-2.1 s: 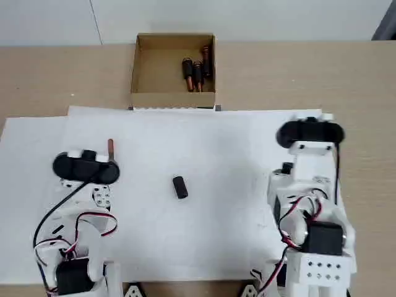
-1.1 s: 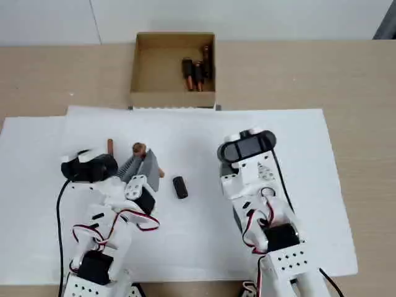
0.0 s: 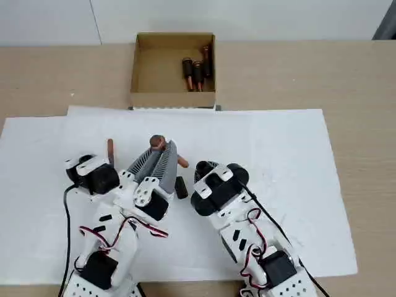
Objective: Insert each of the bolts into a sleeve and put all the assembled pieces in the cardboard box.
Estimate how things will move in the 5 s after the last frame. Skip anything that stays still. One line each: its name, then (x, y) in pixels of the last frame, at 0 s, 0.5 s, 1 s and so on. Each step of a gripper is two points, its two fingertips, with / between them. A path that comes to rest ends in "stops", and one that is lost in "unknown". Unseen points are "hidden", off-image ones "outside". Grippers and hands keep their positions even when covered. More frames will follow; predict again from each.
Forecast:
copper bolt: (171, 153) (174, 155) (178, 157) (176, 157) (192, 173) (198, 177) (199, 179) hidden hidden hidden (213, 90)
black sleeve: (206, 170) (204, 173) (202, 175) (199, 174) (199, 174) (197, 174) (196, 175) hidden hidden (239, 161) (213, 92)
left gripper: (155, 145)/(171, 140) (158, 147)/(175, 142) (161, 149)/(179, 144) (160, 148)/(176, 144) (178, 164)/(194, 160) (181, 163)/(204, 167) (157, 146)/(183, 149) (134, 151)/(155, 153) (111, 162)/(125, 163) (106, 164)/(119, 165) (106, 164)/(119, 165)
right gripper: (197, 170)/(212, 162) (194, 172)/(206, 162) (190, 173)/(200, 162) (187, 173)/(198, 161) (187, 173)/(199, 161) (187, 173)/(198, 161) (186, 174)/(197, 161) (204, 173)/(216, 163) (227, 172)/(240, 166) (231, 160)/(246, 157) (208, 94)/(221, 89)

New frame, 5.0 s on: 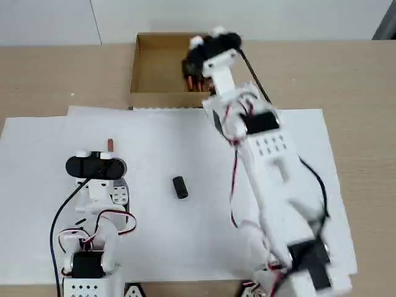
copper bolt: (213, 90) hidden hidden hidden (173, 85) (168, 93) (167, 95) (167, 95) hidden hidden (167, 95)
black sleeve: (213, 92) hidden hidden hidden (167, 90) (165, 93) (164, 95) (164, 95) hidden hidden (164, 95)
left gripper: (106, 164)/(119, 165) (106, 164)/(119, 165) (106, 164)/(119, 165) (106, 164)/(119, 165) (106, 164)/(118, 165) (106, 164)/(118, 165) (101, 165)/(112, 165) (93, 166)/(103, 166) stops
right gripper: (208, 94)/(221, 89) (192, 80)/(203, 71) (185, 77)/(197, 65) (179, 76)/(196, 59) (181, 73)/(198, 56) (189, 71)/(206, 56) (190, 97)/(209, 85) (184, 139)/(206, 131) (175, 169)/(199, 161) (170, 183)/(194, 174) (168, 191)/(190, 181)

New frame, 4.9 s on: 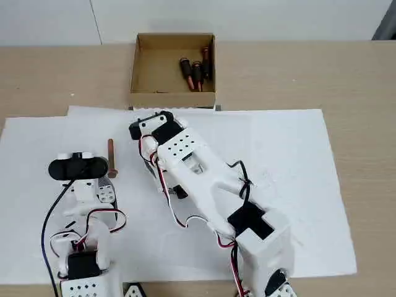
copper bolt: (111, 159) (111, 159) (110, 158) (110, 158) (110, 158) (110, 158) (110, 158) (110, 158) (109, 159) (108, 159) (109, 168)
black sleeve: (180, 187) (179, 188) (179, 188) hidden hidden (252, 187) (264, 188) (273, 191) stops
left gripper: (92, 166)/(101, 166) (92, 166)/(101, 166) (93, 166)/(103, 166) (98, 166)/(107, 166) (98, 164)/(107, 165) (87, 149)/(100, 150) (92, 150)/(111, 151) (98, 162)/(117, 164) (99, 167)/(116, 169) (101, 168)/(113, 170) (95, 168)/(108, 166)
right gripper: (167, 191)/(191, 181) (170, 190)/(187, 182) (177, 182)/(191, 176) (190, 162)/(205, 157) (228, 168)/(243, 167) (241, 184)/(257, 184) (256, 187)/(272, 190) (264, 190)/(280, 194) stops

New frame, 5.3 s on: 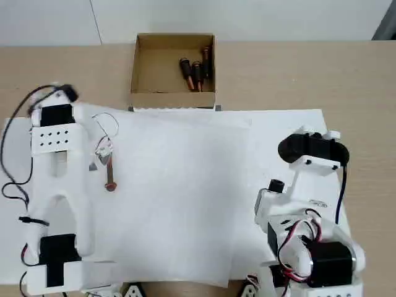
copper bolt: (110, 173) (109, 173) (109, 173) (108, 173) (116, 169) (112, 150) (100, 152) (94, 153) (99, 158) stops
left gripper: (92, 169)/(105, 164) (96, 174)/(109, 171) (99, 179)/(112, 178) (102, 183)/(114, 182) (110, 176)/(121, 178) (112, 159)/(121, 155) (108, 157)/(111, 147) (103, 158)/(105, 148) (100, 160)/(105, 129) (97, 158)/(122, 132) (87, 155)/(120, 150)

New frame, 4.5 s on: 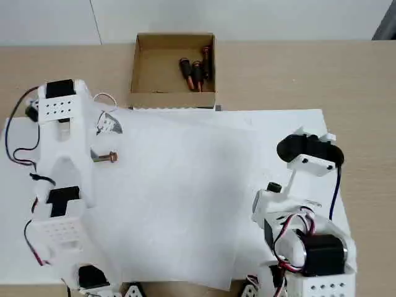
copper bolt: (99, 158) (99, 158) (99, 158) (99, 158) (99, 158) (99, 158) (99, 155) (100, 151) (105, 147) (119, 139) (132, 130)
white paper sheet: (150, 194) (150, 194) (150, 194) (150, 194) (150, 194) (150, 194) (148, 192) (145, 191) (142, 192) stops
left gripper: (97, 158)/(122, 132) (87, 155)/(120, 150) (83, 150)/(116, 164) (86, 146)/(110, 170) (88, 144)/(99, 170) (97, 149)/(102, 166) (101, 150)/(105, 166) (106, 148)/(109, 164) (113, 142)/(116, 152) (123, 131)/(131, 138) (133, 120)/(145, 124)
right gripper: (263, 192)/(280, 196) (263, 192)/(279, 196) (262, 192)/(279, 196) (262, 192)/(279, 196) (262, 192)/(279, 196) (263, 187)/(280, 192) (263, 186)/(280, 191) (263, 186)/(280, 191) (263, 186)/(280, 190) (265, 187)/(281, 189) (266, 187)/(281, 187)

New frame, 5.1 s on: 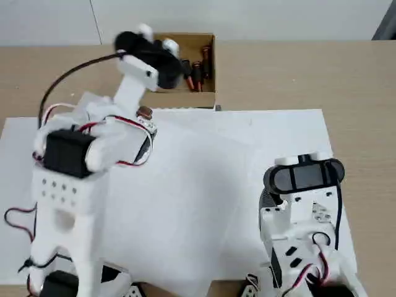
copper bolt: (135, 129) (115, 162) (110, 185) (131, 182) (153, 179) (169, 179) (173, 182) (174, 183) (177, 189) (186, 201) (192, 209)
black sleeve: (274, 189) (274, 192) (259, 185) (231, 194) (204, 203) (187, 208) (187, 208) (189, 207) stops
left gripper: (136, 118)/(148, 121) (113, 149)/(129, 152) (102, 177)/(115, 174) (120, 173)/(134, 170) (138, 169)/(152, 165) (153, 168)/(167, 165) (158, 170)/(172, 168) (159, 171)/(173, 168) (163, 177)/(176, 176) (170, 188)/(183, 193) (175, 193)/(187, 207)
right gripper: (266, 187)/(282, 187) (264, 192)/(282, 191) (249, 187)/(266, 183) (224, 197)/(238, 190) (198, 207)/(211, 198) (182, 213)/(194, 202) (182, 213)/(194, 202) (183, 212)/(195, 201) stops

